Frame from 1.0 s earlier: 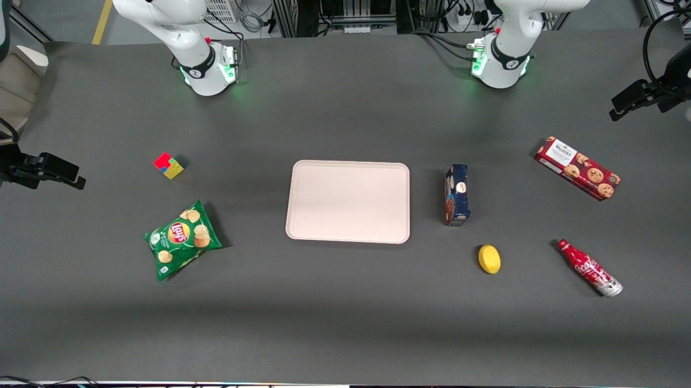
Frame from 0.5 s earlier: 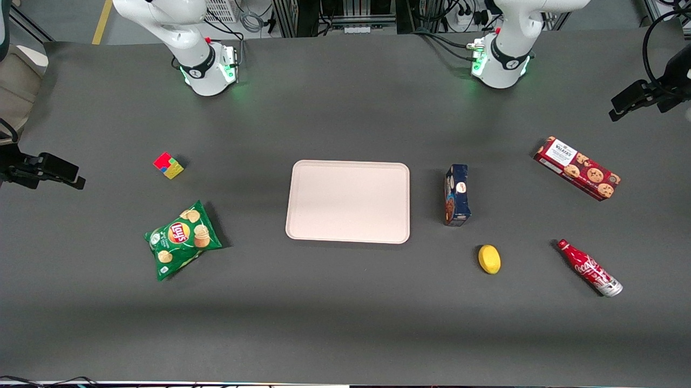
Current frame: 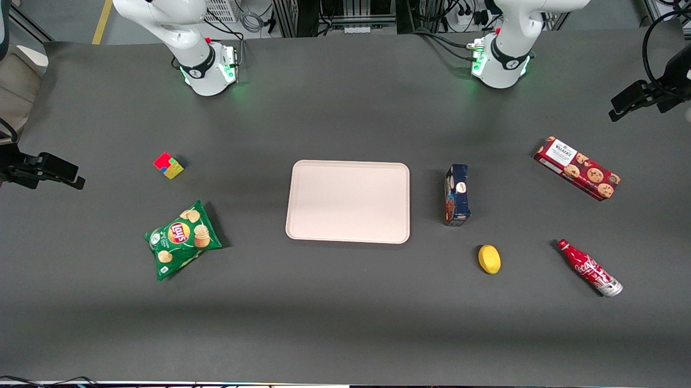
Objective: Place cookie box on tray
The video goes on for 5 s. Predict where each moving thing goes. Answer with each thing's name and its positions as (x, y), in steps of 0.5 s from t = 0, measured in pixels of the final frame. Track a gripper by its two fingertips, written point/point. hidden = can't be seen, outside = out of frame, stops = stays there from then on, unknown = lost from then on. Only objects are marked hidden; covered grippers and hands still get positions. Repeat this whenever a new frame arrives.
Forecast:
dark blue cookie box: (457, 195) (457, 195) (457, 195) (457, 195) (457, 195) (457, 195) (457, 195) (457, 195) (458, 195) (461, 189) (450, 174)
right gripper: outside outside outside outside (572, 91)/(594, 93) (503, 160)/(523, 161) (461, 197)/(481, 197) (449, 200)/(470, 200) (450, 198)/(467, 198) (453, 192)/(472, 192) (443, 178)/(464, 178)

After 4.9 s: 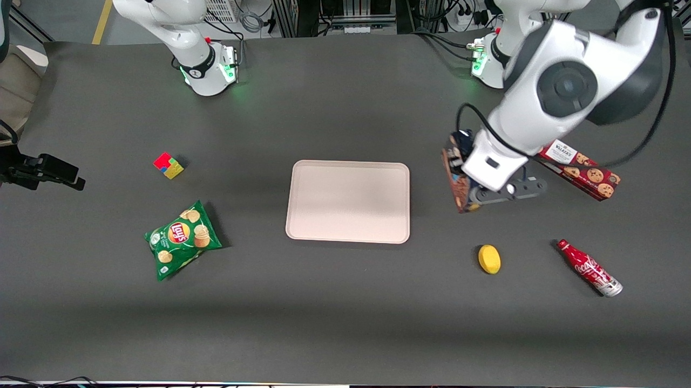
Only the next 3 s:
dark blue cookie box: (461, 172) (408, 180) (397, 203) stops
right gripper: (453, 176)/(475, 176) (401, 185)/(420, 185) (390, 206)/(406, 206) (387, 207)/(408, 207) (398, 206)/(419, 206) (515, 156)/(539, 158) outside

